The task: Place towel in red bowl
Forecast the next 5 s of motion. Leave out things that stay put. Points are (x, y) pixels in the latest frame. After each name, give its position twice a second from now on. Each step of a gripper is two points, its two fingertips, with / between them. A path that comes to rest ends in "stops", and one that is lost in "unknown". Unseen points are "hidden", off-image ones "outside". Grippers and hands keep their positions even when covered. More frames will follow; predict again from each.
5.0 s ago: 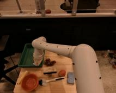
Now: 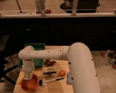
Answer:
light grey towel: (28, 77) (28, 77) (28, 77) (29, 78) (29, 78) (29, 78) (29, 79) (29, 79) (30, 79) stops
robot's right gripper: (31, 80)/(26, 79) (31, 80)/(26, 80) (31, 80)/(26, 80) (31, 81)/(26, 80) (32, 81)/(26, 80) (32, 81)/(27, 81) (32, 82)/(27, 81) (33, 82)/(27, 81) (33, 82)/(28, 81) stops

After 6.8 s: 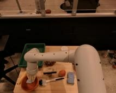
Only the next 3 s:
robot's right gripper: (32, 82)/(30, 82) (30, 82)/(29, 81) (29, 81)/(28, 81) (33, 82)/(24, 80) (36, 82)/(21, 80) stops

